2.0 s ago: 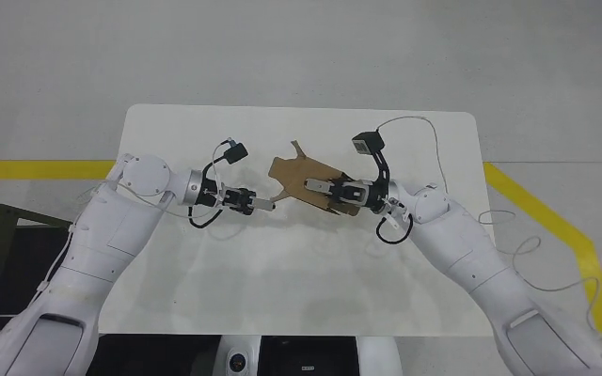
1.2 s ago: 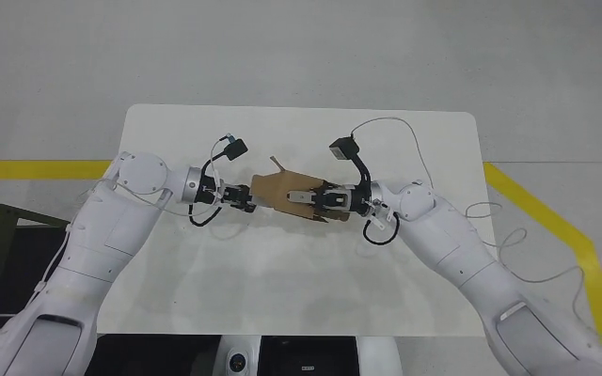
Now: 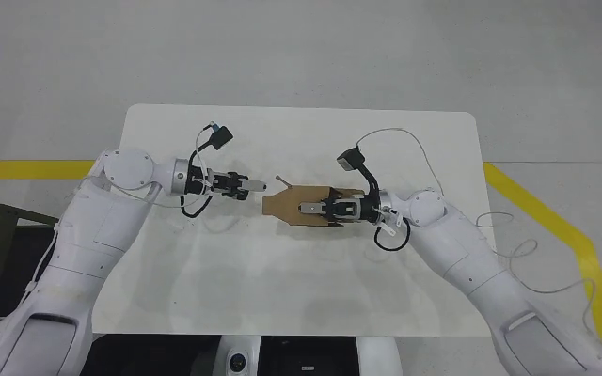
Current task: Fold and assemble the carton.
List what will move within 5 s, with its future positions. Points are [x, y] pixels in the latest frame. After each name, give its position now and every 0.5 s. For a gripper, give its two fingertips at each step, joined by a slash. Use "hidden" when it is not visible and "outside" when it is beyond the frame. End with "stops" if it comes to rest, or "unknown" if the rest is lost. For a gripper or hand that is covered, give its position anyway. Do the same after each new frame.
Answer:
brown cardboard carton: [309, 206] [300, 214] [297, 212] [301, 206] [309, 199] [307, 198] [302, 200] [298, 199] stops
robot's left gripper: [249, 190]/[265, 187] [253, 196]/[270, 194] [259, 203]/[277, 203] [259, 204]/[276, 203] [248, 193]/[263, 190] [248, 196]/[266, 197] [246, 203]/[267, 198] [251, 203]/[269, 197] [260, 206]/[277, 199] stops
robot's right gripper: [298, 208]/[298, 207] [288, 218]/[288, 218] [285, 214]/[285, 214] [284, 214]/[284, 214] [298, 200]/[298, 200] [294, 199]/[294, 199] [289, 201]/[289, 201] [281, 202]/[280, 201] [278, 198]/[278, 198] stops

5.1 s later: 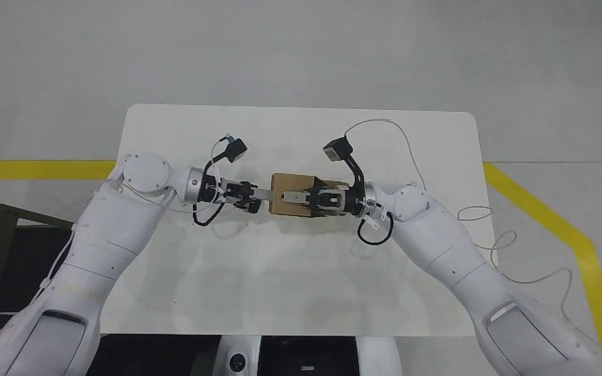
brown cardboard carton: [297, 196] [298, 195] [296, 194] [297, 192] [298, 194] [299, 197] [300, 199] [300, 199] [303, 199] [307, 203] [308, 205]
robot's left gripper: [260, 203]/[277, 196] [264, 206]/[281, 198] [263, 202]/[276, 190] [270, 205]/[280, 190] [255, 182]/[264, 173] [249, 166]/[261, 181] [237, 170]/[255, 196] [240, 167]/[260, 201] [244, 164]/[260, 215] [260, 169]/[270, 225] [271, 173]/[278, 230]
robot's right gripper: [281, 196]/[281, 196] [281, 196]/[280, 196] [281, 193]/[281, 193] [281, 191]/[280, 191] [283, 198]/[283, 198] [282, 196]/[282, 197] [281, 194]/[284, 196] [287, 195]/[291, 197] [296, 195]/[299, 196] [305, 204]/[309, 205] [311, 208]/[316, 209]

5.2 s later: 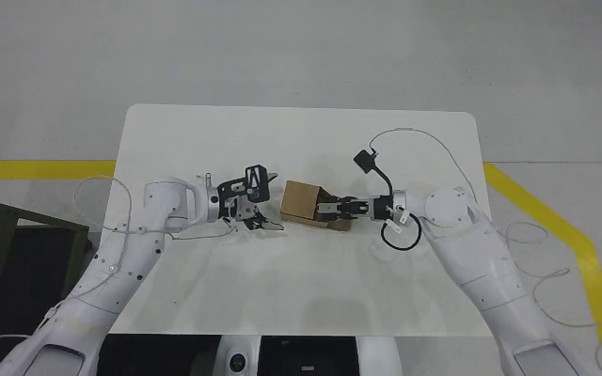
robot's left gripper: [275, 174]/[282, 231] [283, 173]/[288, 229] [291, 173]/[296, 228] [292, 174]/[298, 228] [292, 175]/[299, 230] stops
robot's right gripper: [317, 208]/[322, 208] [328, 218]/[328, 218] [323, 237]/[323, 237] [313, 221]/[313, 221] [306, 213]/[306, 213] [315, 209]/[315, 209] [326, 201]/[326, 201] [317, 207]/[317, 207] [309, 205]/[309, 205] [301, 206]/[301, 206] [304, 207]/[304, 207]

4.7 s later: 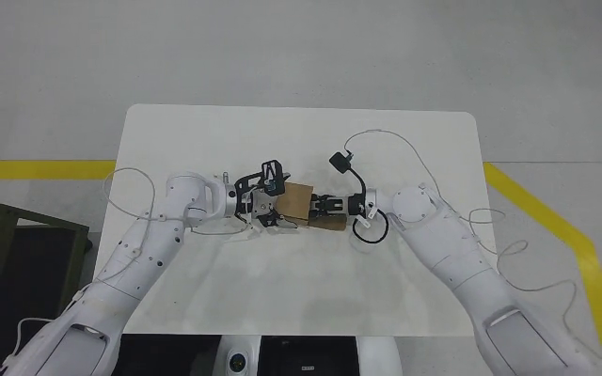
robot's right gripper: [300, 205]/[300, 205] [313, 205]/[314, 205] [339, 206]/[343, 207] [343, 216]/[351, 219] [327, 217]/[335, 219] [314, 214]/[321, 215] [307, 209]/[316, 210] [304, 208]/[312, 209] [307, 209]/[311, 210] [310, 209]/[315, 210] [312, 209]/[317, 209]

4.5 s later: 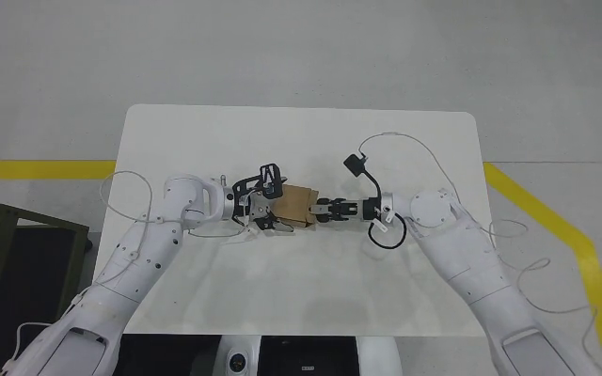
robot's left gripper: [284, 180]/[292, 233] [284, 181]/[292, 233] [285, 181]/[293, 234] [284, 182]/[291, 235] [284, 182]/[291, 235] [285, 182]/[292, 234] [284, 181]/[291, 234] [262, 167]/[275, 218] [219, 140]/[244, 184] [192, 122]/[222, 161] [182, 110]/[214, 147]
robot's right gripper: [310, 209]/[315, 210] [312, 209]/[317, 209] [306, 210]/[311, 210] [304, 210]/[311, 210] [316, 211]/[316, 211] [307, 217]/[308, 217] [306, 215]/[306, 215] [324, 198]/[324, 198] [357, 184]/[368, 160] [377, 167]/[413, 125] [394, 152]/[441, 109]

